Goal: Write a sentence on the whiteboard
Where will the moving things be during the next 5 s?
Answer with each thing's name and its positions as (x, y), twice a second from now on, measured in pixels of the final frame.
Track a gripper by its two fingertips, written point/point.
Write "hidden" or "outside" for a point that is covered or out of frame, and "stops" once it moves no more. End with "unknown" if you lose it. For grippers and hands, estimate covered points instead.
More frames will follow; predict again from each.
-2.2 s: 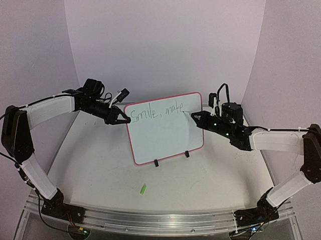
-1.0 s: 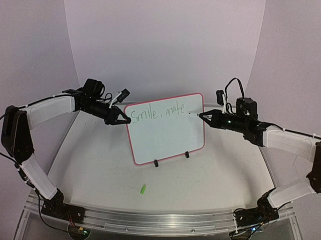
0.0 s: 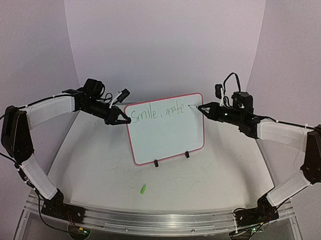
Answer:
white marker pen: (199, 107) (199, 107) (202, 107) (199, 106) (201, 105) (202, 105) (201, 107) (202, 107) (205, 105) (202, 106) (202, 108)

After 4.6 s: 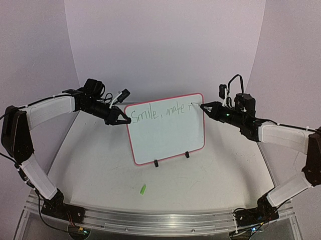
white marker pen: (201, 106) (202, 108) (203, 112) (207, 104) (180, 120) (156, 132) (145, 134) (142, 135) (141, 137) (141, 137) (142, 141)
right gripper: (201, 105)/(200, 107) (201, 107)/(201, 110) (203, 111)/(202, 113) (206, 103)/(205, 105) (179, 119)/(179, 121) (155, 131)/(155, 133) (145, 134)/(145, 136) (141, 134)/(141, 136) (140, 136)/(140, 138) (140, 137)/(140, 139) (142, 140)/(142, 142)

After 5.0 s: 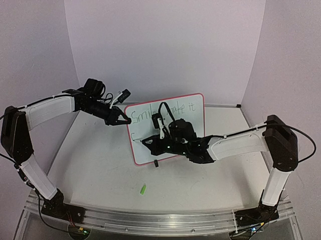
white marker pen: (142, 141) (147, 139) (147, 138) (146, 137) (145, 136) (145, 137) (147, 140) (148, 139) (147, 136) (148, 134) (149, 133)
right gripper: (142, 140)/(142, 143) (146, 137)/(146, 140) (147, 137)/(147, 140) (146, 136)/(146, 139) (145, 135)/(145, 138) (145, 136)/(145, 138) (146, 140)/(146, 142) (147, 138)/(147, 140) (147, 135)/(147, 137) (148, 134)/(148, 136) (148, 132)/(148, 134)

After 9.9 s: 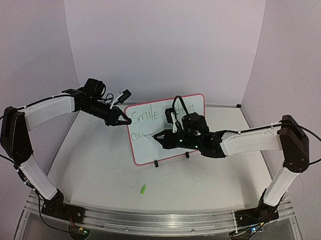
white marker pen: (154, 136) (155, 133) (155, 133) (155, 134) (155, 135) (156, 133) (157, 133) (158, 135) (159, 135) (159, 134) (159, 132)
right gripper: (153, 136)/(153, 137) (155, 132)/(155, 135) (154, 132)/(154, 134) (154, 133)/(154, 136) (154, 134)/(154, 136) (156, 132)/(155, 134) (157, 132)/(156, 134) (158, 133)/(157, 136) (159, 134)/(158, 136) (159, 133)/(159, 135) (159, 131)/(159, 133)

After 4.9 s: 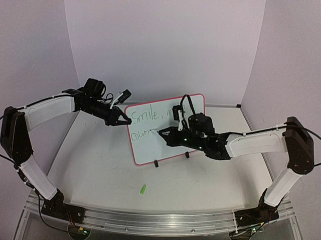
white marker pen: (159, 132) (160, 131) (162, 130) (163, 130) (161, 127) (161, 128) (162, 132) (163, 134) (165, 134) stops
right gripper: (159, 131)/(159, 133) (160, 131)/(159, 133) (162, 130)/(162, 132) (163, 129)/(162, 131) (161, 126)/(161, 129) (161, 127)/(161, 130) (162, 132)/(162, 134) (163, 133)/(163, 136) (165, 133)/(164, 135) stops

